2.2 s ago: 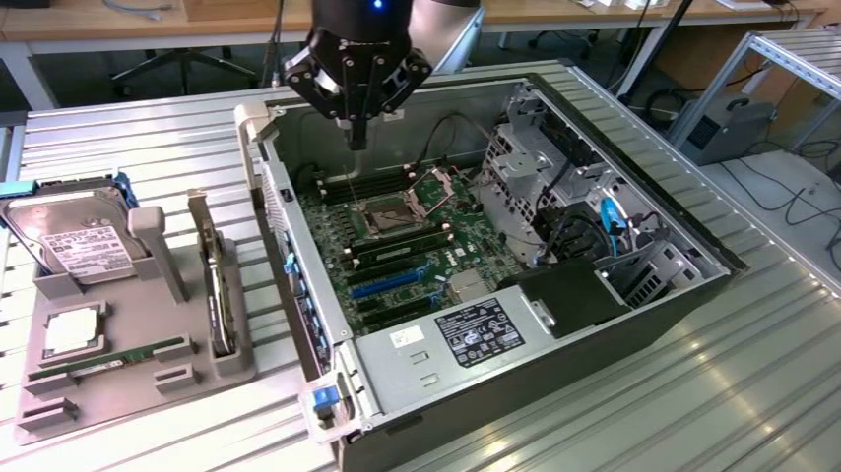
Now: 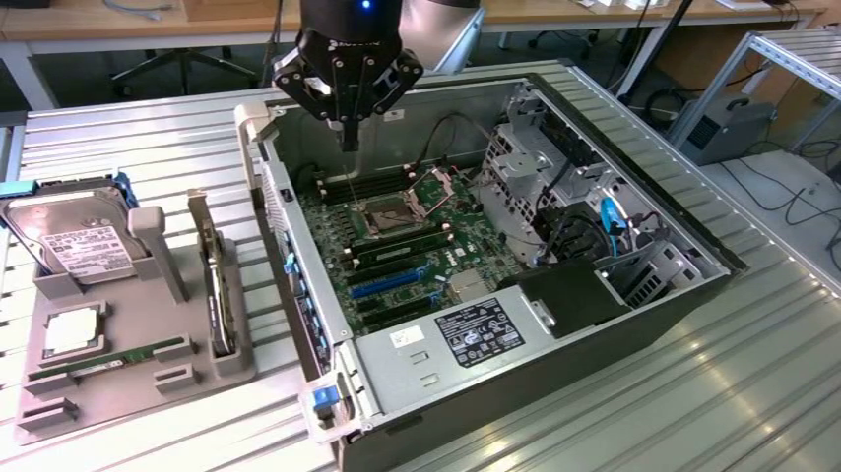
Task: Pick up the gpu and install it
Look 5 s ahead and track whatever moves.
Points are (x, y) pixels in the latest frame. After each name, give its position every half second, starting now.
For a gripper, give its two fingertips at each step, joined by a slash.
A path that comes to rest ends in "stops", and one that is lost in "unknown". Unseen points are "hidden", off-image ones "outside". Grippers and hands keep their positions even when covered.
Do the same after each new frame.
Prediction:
gripper: (349, 145)/(349, 145) (347, 145)/(346, 145) (345, 145)/(344, 145) (343, 146)/(342, 146) (341, 146)/(340, 146) (339, 146)/(339, 146) (337, 147)/(337, 147) stops

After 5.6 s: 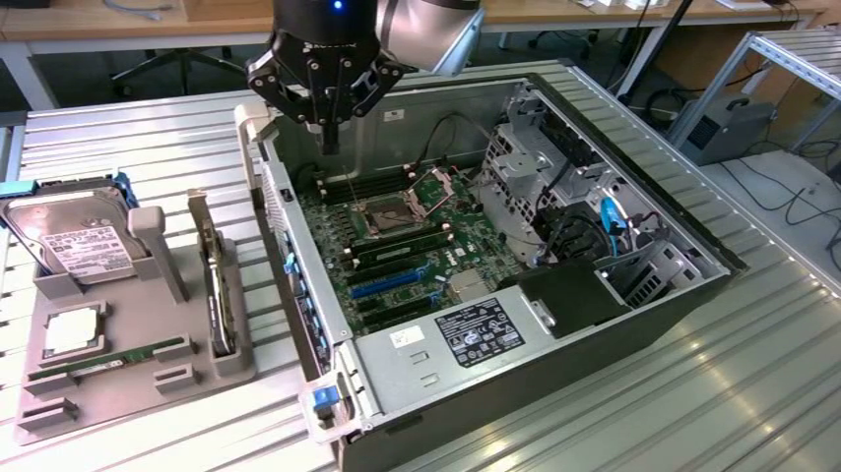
gripper: (330, 148)/(329, 148) (328, 148)/(328, 148) (327, 148)/(326, 148) (325, 149)/(325, 149) (324, 149)/(323, 149) (322, 149)/(321, 149) (320, 150)/(319, 150) (318, 150)/(317, 150) stops

